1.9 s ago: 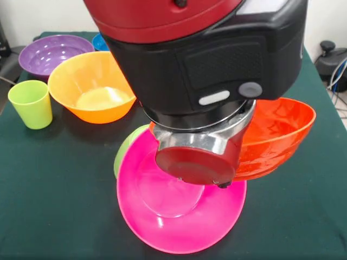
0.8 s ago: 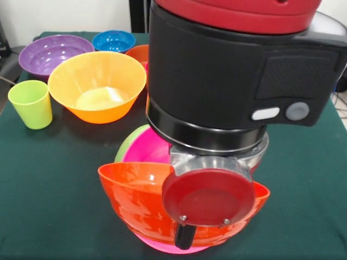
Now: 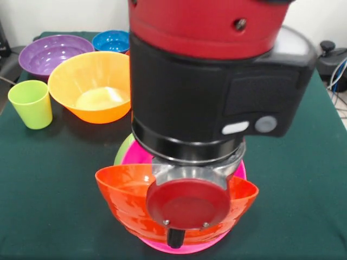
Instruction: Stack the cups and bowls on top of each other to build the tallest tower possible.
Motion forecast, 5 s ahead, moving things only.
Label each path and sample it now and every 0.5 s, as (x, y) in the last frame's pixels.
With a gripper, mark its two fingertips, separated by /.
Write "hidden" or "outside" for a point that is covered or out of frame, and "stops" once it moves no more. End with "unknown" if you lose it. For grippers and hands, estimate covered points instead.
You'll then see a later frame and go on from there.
red-orange bowl: (177, 204) (183, 206) (198, 209) (201, 210) (202, 209) (204, 196) (210, 181) (226, 175) (231, 174) (221, 166) (217, 153)
large pink bowl: (182, 187) (182, 187) (182, 186) (182, 185) (189, 184) (192, 182) (193, 181) (191, 181) (193, 180) (198, 175) (205, 159)
gripper: (172, 234)/(172, 234) (179, 237)/(179, 237) (198, 240)/(198, 240) (203, 241)/(203, 241) (203, 241)/(203, 241) (209, 228)/(209, 228) (219, 213)/(219, 213) (241, 207)/(241, 207) (245, 206)/(245, 206) (220, 197)/(220, 197) (207, 182)/(207, 182)

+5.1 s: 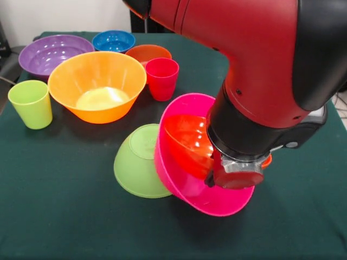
red-orange bowl: (217, 150) (233, 190) (231, 194) stops
large pink bowl: (206, 155) (218, 179) stops
gripper: (207, 179)/(207, 179) (198, 186)/(196, 160) (194, 181)/(192, 155) (192, 174)/(189, 147) (191, 157)/(189, 130) (198, 141)/(195, 114) (200, 130)/(198, 104) (181, 137)/(180, 113) (168, 135)/(168, 112) (162, 122)/(162, 98) (167, 114)/(166, 89)

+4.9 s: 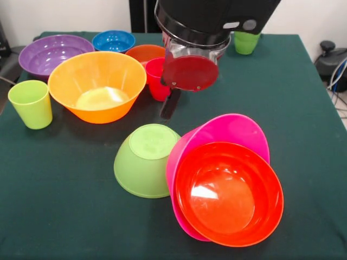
red-orange bowl: (229, 194) (229, 194) (229, 194) (229, 194) (229, 194) (229, 194) (229, 194) (229, 195) (227, 197) (214, 215) (204, 225)
large pink bowl: (218, 178) (218, 178) (218, 178) (218, 178) (218, 178) (218, 178) (218, 178) (219, 178) (217, 179) (207, 193) (198, 202)
gripper: (164, 111)/(163, 87) (178, 124)/(175, 99) (191, 136)/(188, 112) (212, 136)/(207, 112) (224, 142)/(217, 118) (218, 148)/(211, 124) (200, 144)/(195, 120) (193, 143)/(189, 120) (196, 148)/(192, 125) (197, 140)/(197, 140) (191, 142)/(191, 142)

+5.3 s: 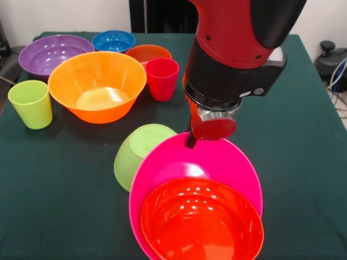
red-orange bowl: (202, 225) (202, 223) (174, 228) (137, 227) (155, 240) (186, 251) (196, 258) (150, 259) (182, 246) (265, 230) (285, 200)
large pink bowl: (196, 203) (190, 204) (163, 206) (131, 206) (145, 218) (169, 228) (169, 233) (128, 237) (164, 230) (241, 219) (265, 201)
gripper: (187, 142)/(187, 142) (169, 145)/(169, 145) (146, 148)/(146, 148) (127, 146)/(127, 146) (133, 155)/(133, 155) (144, 163)/(144, 163) (150, 163)/(150, 163) (109, 165)/(109, 165) (133, 162)/(133, 162) (195, 164)/(195, 164) (213, 143)/(213, 143)

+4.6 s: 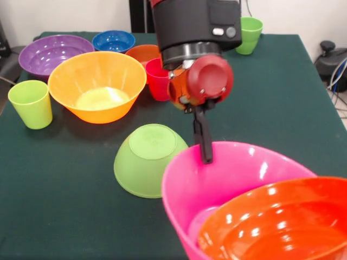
red-orange bowl: (282, 226) (285, 194) (288, 170) (290, 153) (285, 137) (259, 131) (231, 132) (203, 134) (163, 133) (133, 128) (132, 127)
large pink bowl: (258, 216) (267, 197) (279, 176) (289, 153) (284, 134) (259, 129) (232, 130) (204, 131) (162, 130) (130, 125) (131, 125)
gripper: (203, 160)/(203, 160) (215, 140)/(215, 140) (227, 122)/(227, 122) (251, 109)/(251, 109) (250, 92)/(250, 92) (225, 87)/(225, 87) (202, 89)/(202, 89) (182, 91)/(182, 91) (151, 92)/(151, 92) (123, 85)/(123, 85) (148, 90)/(148, 90)

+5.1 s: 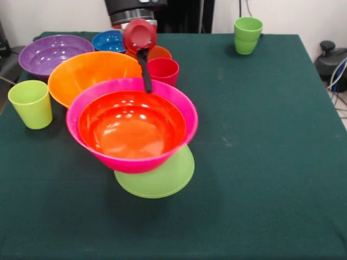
red-orange bowl: (132, 127) (170, 129) (197, 130) (195, 125) (176, 111) (160, 106) (155, 111) (153, 116) (151, 118) stops
large pink bowl: (132, 125) (174, 127) (203, 128) (200, 123) (179, 109) (162, 102) (156, 108) (153, 113) (151, 114) stops
gripper: (148, 90)/(148, 90) (180, 94)/(180, 94) (187, 94)/(187, 94) (185, 89)/(185, 89) (167, 72)/(167, 72) (154, 67)/(154, 67) (159, 72)/(159, 72) (160, 77)/(160, 77) (158, 77)/(158, 77) (163, 76)/(160, 75) (162, 74)/(158, 74)

